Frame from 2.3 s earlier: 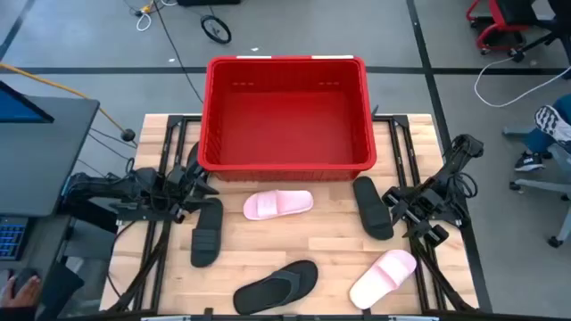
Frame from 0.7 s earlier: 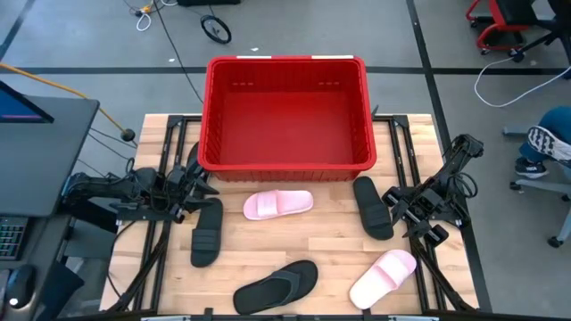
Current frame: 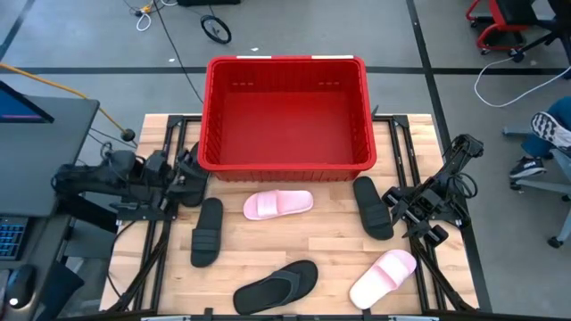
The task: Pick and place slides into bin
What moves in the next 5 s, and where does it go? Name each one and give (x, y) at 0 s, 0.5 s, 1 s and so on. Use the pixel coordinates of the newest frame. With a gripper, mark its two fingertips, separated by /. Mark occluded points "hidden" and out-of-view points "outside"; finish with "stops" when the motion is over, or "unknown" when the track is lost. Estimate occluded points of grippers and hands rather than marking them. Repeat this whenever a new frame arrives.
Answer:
black slide sandal: (207, 232) (207, 232) (207, 232) (207, 232) (207, 232) (207, 232) (207, 232) (207, 232) (209, 226) (209, 221) (209, 218)
robot's left gripper: (208, 179)/(203, 191) (228, 192)/(224, 205) (239, 201)/(237, 213) (241, 201)/(239, 214) (225, 207)/(225, 218) (210, 221)/(213, 231) (190, 231)/(195, 241) (186, 247)/(189, 257) (196, 238)/(201, 246) (194, 229)/(194, 229) (209, 256)/(209, 256)
robot's right gripper: (403, 238)/(392, 227) (403, 237)/(393, 227) (443, 232)/(437, 219) (401, 223)/(390, 210) (359, 277)/(349, 261) (322, 274)/(318, 259) (314, 281)/(318, 272) (311, 278)/(317, 270) (308, 272)/(314, 264) (313, 280)/(318, 270) (315, 282)/(319, 271)

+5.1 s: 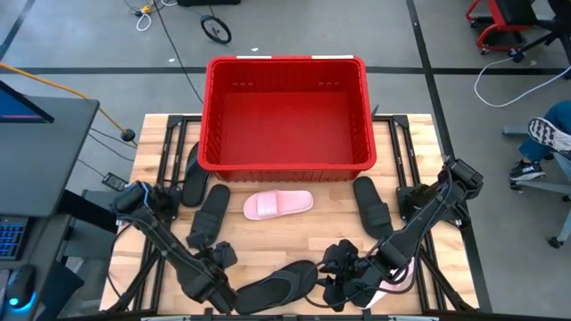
black slide sandal: (209, 218) (209, 218) (209, 218) (207, 217) (242, 204) (268, 180) (259, 110) (256, 101) (256, 107) (256, 113) (260, 115)
pink slide sandal: (277, 204) (277, 204) (277, 204) (277, 204) (287, 210) (294, 215) stops
robot's left gripper: (208, 258)/(208, 259) (191, 242)/(197, 257) (193, 238)/(198, 251) (200, 248)/(201, 249) (235, 287)/(236, 289) (258, 206)/(259, 208) (257, 134)/(258, 136) (252, 126)/(253, 127) (249, 133)/(251, 136) (253, 137)/(258, 144) (265, 141)/(269, 148)
robot's right gripper: (315, 282)/(319, 271) (319, 287)/(323, 276) (319, 286)/(322, 276) (315, 278)/(319, 267) (314, 277)/(319, 267) (312, 278)/(317, 268) (311, 276)/(316, 265) (311, 276)/(316, 265) (309, 268)/(314, 258) (305, 261)/(310, 251) (305, 262)/(310, 252)

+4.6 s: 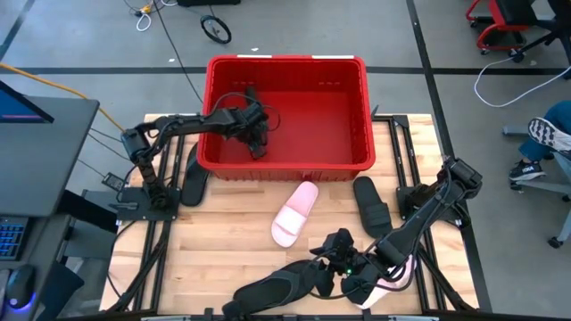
black slide sandal: (373, 208) (373, 208) (373, 208) (373, 208) (373, 208) (370, 214) (361, 229) (321, 258) (283, 172) (267, 98) (242, 100)
robot's left gripper: (257, 136)/(261, 144) (266, 140)/(270, 147) (289, 98)/(294, 103) (304, 110)/(307, 120) (298, 179)/(296, 191) (286, 224)/(282, 234) (259, 275)/(252, 283) (235, 298)/(229, 305) (228, 291)/(221, 297) (214, 203)/(211, 210) (218, 129)/(219, 131)
robot's right gripper: (305, 261)/(310, 251) (305, 262)/(310, 252) (319, 282)/(323, 272) (374, 273)/(376, 264) (381, 246)/(384, 236) (378, 241)/(381, 234) (370, 255)/(370, 255) (341, 293)/(341, 293) (292, 220)/(292, 220) (274, 133)/(274, 133) (254, 130)/(254, 130)

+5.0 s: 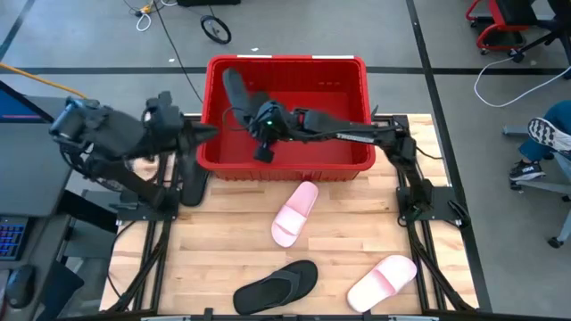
black slide sandal: (242, 100) (244, 117) (243, 119) (243, 127) stops
robot's left gripper: (218, 129)/(219, 131) (212, 101)/(213, 101) (213, 100)/(213, 100) (219, 104)/(219, 104) (235, 124)/(235, 125) (266, 198)/(266, 199) (286, 235)/(289, 242) (281, 244)/(285, 251) (275, 245)/(278, 250) (270, 251)/(272, 257) (268, 256)/(271, 261)
robot's right gripper: (254, 130)/(254, 130) (259, 138)/(259, 138) (249, 136)/(251, 132) (248, 131)/(250, 122) (286, 133)/(287, 129) (325, 192)/(325, 191) (327, 251)/(327, 248) (307, 231)/(310, 224) (295, 207)/(299, 202) (297, 214)/(302, 209) (292, 228)/(297, 222)

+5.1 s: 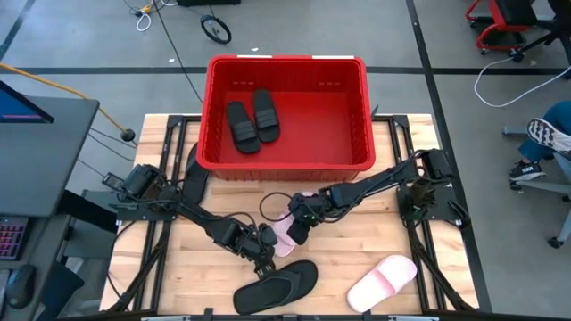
pink slide sandal: (293, 224) (303, 182) (313, 141) (323, 99) (318, 99) (312, 100) stops
robot's left gripper: (268, 256)/(271, 261) (264, 264)/(267, 268) (260, 274)/(261, 275) (266, 269)/(267, 269) (275, 251)/(276, 251) (280, 239)/(281, 239) (279, 237)/(281, 239) (279, 237)/(281, 239) (280, 237)/(281, 238) (281, 238)/(283, 239) (279, 247)/(280, 248)
robot's right gripper: (293, 229)/(297, 224) (290, 232)/(290, 232) (301, 163)/(301, 162) (323, 95)/(324, 95) (307, 91)/(308, 91) (305, 91)/(306, 91) (303, 95)/(308, 96) (297, 91)/(302, 90) (359, 212)/(359, 206) (382, 276)/(387, 264) (375, 291)/(382, 281)

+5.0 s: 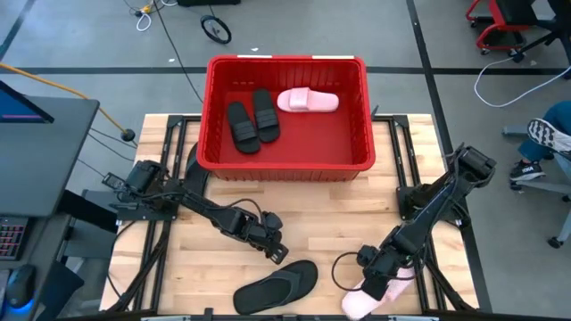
pink slide sandal: (378, 291) (362, 299) (362, 299) (362, 299) (362, 299) (362, 299) (362, 299) (362, 301) (362, 301) (352, 290) (328, 262)
robot's left gripper: (279, 247)/(280, 248) (278, 248)/(279, 249) (278, 248)/(279, 249) (278, 249)/(279, 249) (278, 249)/(279, 249) (278, 249)/(279, 249) (289, 252)/(289, 253) (312, 257)/(312, 257) stops
robot's right gripper: (375, 291)/(382, 281) (359, 285)/(362, 275) (374, 281)/(376, 271) (372, 283)/(372, 273) (370, 282)/(371, 273) (366, 286)/(366, 277) (367, 282)/(369, 273) (368, 289)/(368, 281) (364, 285)/(365, 282) (363, 282)/(363, 282) (339, 259)/(339, 259)

